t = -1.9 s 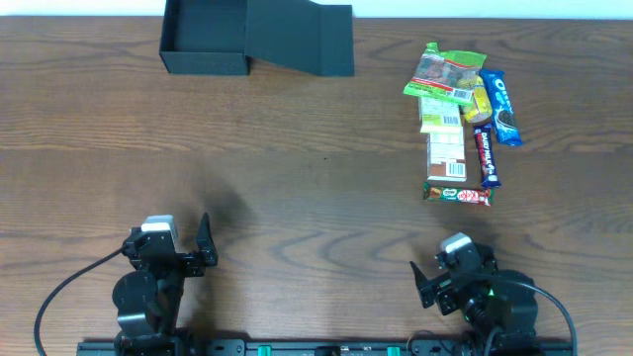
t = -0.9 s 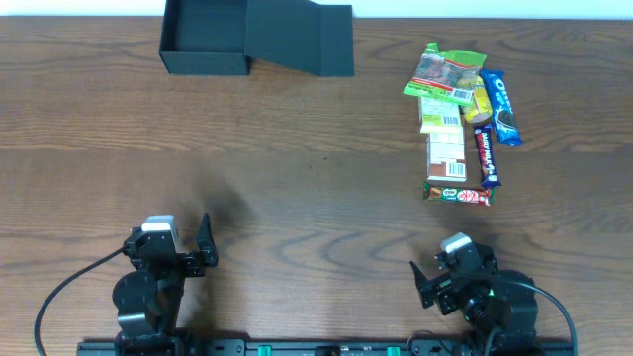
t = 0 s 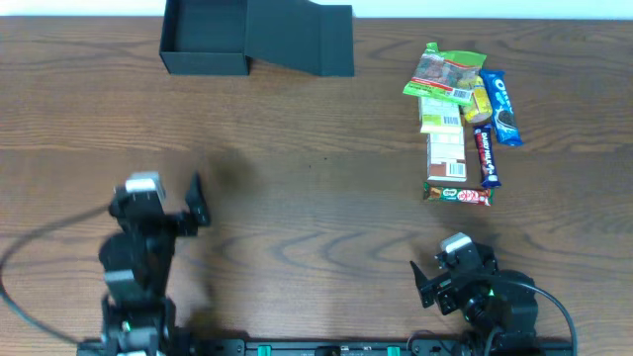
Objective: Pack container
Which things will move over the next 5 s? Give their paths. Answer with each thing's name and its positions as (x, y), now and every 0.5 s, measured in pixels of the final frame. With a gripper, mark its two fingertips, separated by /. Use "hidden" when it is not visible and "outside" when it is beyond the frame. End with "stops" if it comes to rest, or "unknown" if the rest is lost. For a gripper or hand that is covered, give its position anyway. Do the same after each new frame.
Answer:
black box with hinged lid: (253, 36) (253, 36) (253, 36) (254, 40) (257, 55) (257, 65) (257, 65) (257, 65) (255, 70) (282, 89) (319, 91)
left gripper: (196, 173)/(136, 176) (200, 74)/(167, 74) (207, 20)/(190, 19) (219, 33)/(204, 30) (232, 68)/(218, 62) (238, 74)/(224, 69) (184, 38)/(173, 37) (183, 78)/(158, 84) (175, 91)/(161, 96) (208, 115)/(197, 120) (262, 130)/(254, 135)

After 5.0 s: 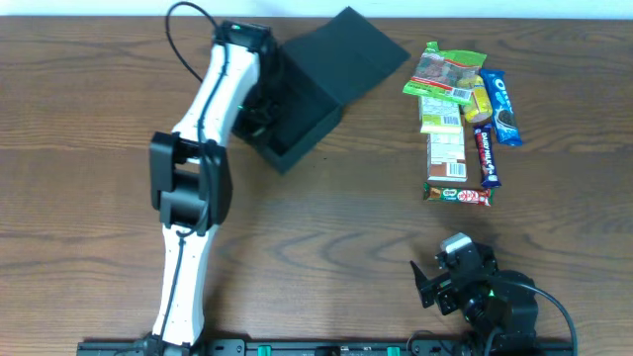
black box with hinged lid: (318, 91) (325, 93) (332, 95) (333, 96) (333, 96) (330, 96) (316, 91) (310, 89) stops
left gripper: (261, 131)/(253, 135) (273, 126)/(260, 126) (284, 122)/(268, 117) (305, 54)/(289, 47) (285, 104)/(261, 103) (273, 120)/(260, 117) (270, 130)/(259, 129) (278, 127)/(247, 130) (280, 44)/(264, 45) (263, 16)/(253, 16) (258, 14)/(248, 14)
right gripper: (411, 262)/(453, 242) (411, 262)/(453, 242) (411, 262)/(453, 242) (411, 262)/(453, 242) (411, 262)/(453, 242) (411, 262)/(453, 242) (411, 262)/(453, 242) (411, 262)/(453, 242) (411, 262)/(453, 242) (402, 244)/(449, 215) (426, 205)/(482, 186)

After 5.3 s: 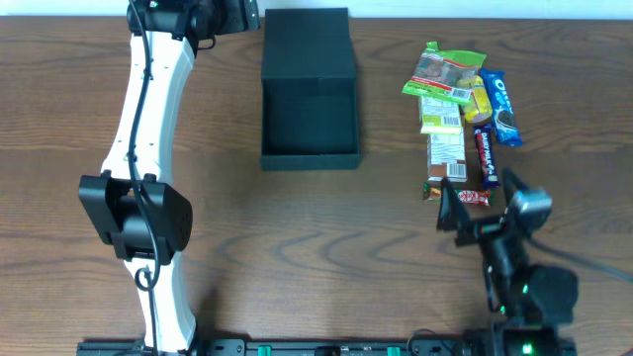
left gripper: (257, 14)/(247, 14) (258, 17)/(248, 17) (258, 21)/(248, 21) (260, 23)/(250, 23) (264, 26)/(254, 26) stops
right gripper: (445, 179)/(507, 170) (437, 124)/(495, 113) (457, 105)/(498, 101) (478, 110)/(511, 110) (480, 129)/(516, 125) (497, 134)/(529, 131) (495, 133)/(528, 130) (493, 133)/(526, 129) (504, 121)/(533, 119) (500, 121)/(531, 118) (490, 127)/(524, 123)

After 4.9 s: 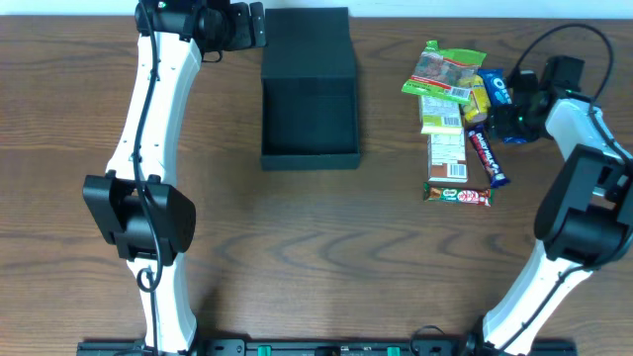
blue Oreo pack: (502, 105) (503, 105) (507, 104) (483, 94) (400, 69) (342, 69) (308, 90) (298, 102) (303, 110) (308, 117) (308, 116)
left gripper: (264, 28)/(254, 28) (264, 28)/(254, 28) (264, 28)/(254, 28) (260, 28)/(250, 28) (248, 28)/(238, 28) (230, 28)/(220, 29) (207, 28)/(197, 29) (199, 29)/(189, 31) stops
right gripper: (490, 127)/(524, 123) (492, 126)/(522, 123) (498, 123)/(521, 121) (474, 116)/(497, 112) (395, 100)/(417, 94) (347, 102)/(365, 92) (325, 118)/(338, 104) (322, 123)/(331, 105) (319, 122)/(331, 105) (316, 125)/(329, 109) (312, 144)/(324, 133)

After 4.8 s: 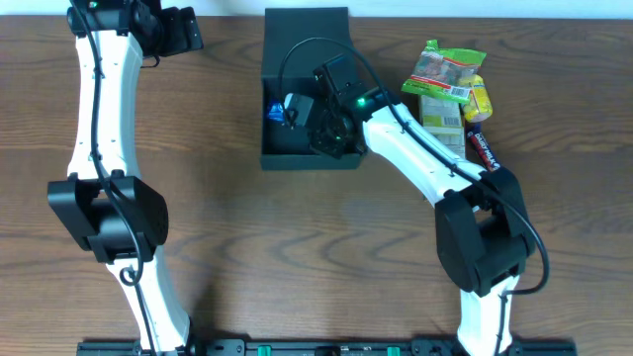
blue Oreo pack: (308, 117) (308, 116) (308, 113) (308, 109) (308, 106) (309, 107) (309, 110) (309, 110) (309, 109) (309, 102) (309, 102)
left gripper: (199, 29)/(189, 31) (199, 29)/(189, 31) (200, 31)/(190, 33) (206, 48)/(197, 50) (223, 62)/(214, 63) (227, 64)/(218, 65) stops
right gripper: (313, 144)/(324, 133) (312, 144)/(323, 133) (313, 139)/(324, 127) (312, 133)/(323, 122) (313, 128)/(324, 117) (310, 120)/(321, 110) (300, 127)/(311, 117) (293, 127)/(303, 118) (286, 125)/(296, 116) (284, 118)/(293, 109) (306, 104)/(315, 94)

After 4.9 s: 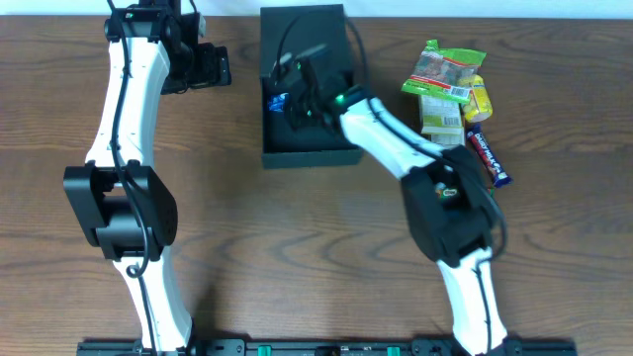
green snack bag: (444, 74) (444, 74) (444, 74) (444, 74) (444, 74) (444, 74) (444, 74) (439, 69) (436, 63) (408, 64) (362, 71)
left gripper: (228, 65)/(220, 66) (228, 65)/(220, 66) (229, 63)/(221, 64) (230, 63)/(221, 64) (231, 62)/(222, 63) (231, 61)/(222, 62) (231, 60)/(223, 61) (231, 60)/(223, 61) (232, 59)/(223, 60) (223, 57)/(214, 58) (206, 56)/(198, 57)
right gripper: (287, 117)/(296, 107) (382, 51)/(394, 44) (435, 67)/(449, 57) (459, 100)/(448, 76) (467, 112)/(445, 84) (463, 110)/(442, 84) (459, 109)/(439, 85) (452, 97)/(443, 84) (446, 82)/(443, 74) (415, 72)/(413, 64) (366, 67)/(365, 60)

